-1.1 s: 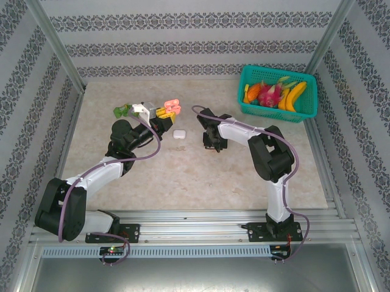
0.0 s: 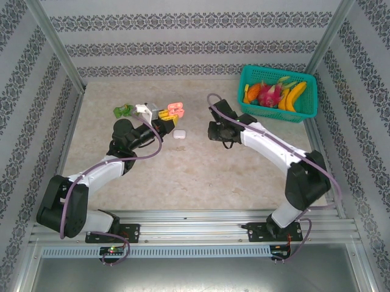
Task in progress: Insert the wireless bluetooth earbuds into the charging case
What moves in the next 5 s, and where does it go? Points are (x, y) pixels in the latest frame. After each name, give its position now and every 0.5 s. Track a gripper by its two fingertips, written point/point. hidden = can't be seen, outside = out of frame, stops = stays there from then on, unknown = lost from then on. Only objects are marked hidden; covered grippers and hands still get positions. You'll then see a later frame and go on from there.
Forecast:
pink charging case: (175, 110) (183, 113) (193, 115) (197, 113) (198, 112) stops
robot's left gripper: (174, 113)/(177, 116) (182, 116)/(183, 119) (192, 116)/(193, 119) (196, 115)/(197, 118) (197, 114)/(198, 118) stops
robot's right gripper: (213, 134)/(218, 134) (213, 108)/(218, 109) (209, 102)/(214, 102) (204, 103)/(209, 102) (204, 105)/(209, 105) (204, 105)/(209, 105) (204, 105)/(208, 105) (203, 107)/(208, 106) (201, 108)/(208, 106) (195, 111)/(207, 109) (210, 106)/(223, 105)

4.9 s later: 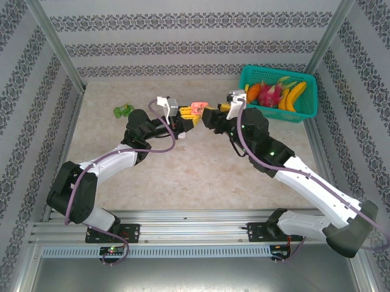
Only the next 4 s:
pink charging case: (199, 109) (201, 112) (202, 114) (205, 120) (206, 131) (203, 137) (200, 140) stops
robot's left gripper: (198, 112)/(199, 116) (199, 114)/(200, 117) (200, 117)/(201, 120) (203, 119)/(204, 122) (205, 129)/(207, 129) (198, 141)/(205, 139) (178, 127)/(196, 126) (120, 126)/(143, 130) (118, 138)/(139, 140)
robot's right gripper: (205, 108)/(218, 106) (219, 91)/(229, 93) (203, 96)/(206, 97) (205, 110)/(209, 110) (232, 135)/(239, 137) (232, 134)/(245, 139) (245, 122)/(266, 131) (253, 128)/(276, 130) (255, 138)/(275, 139)

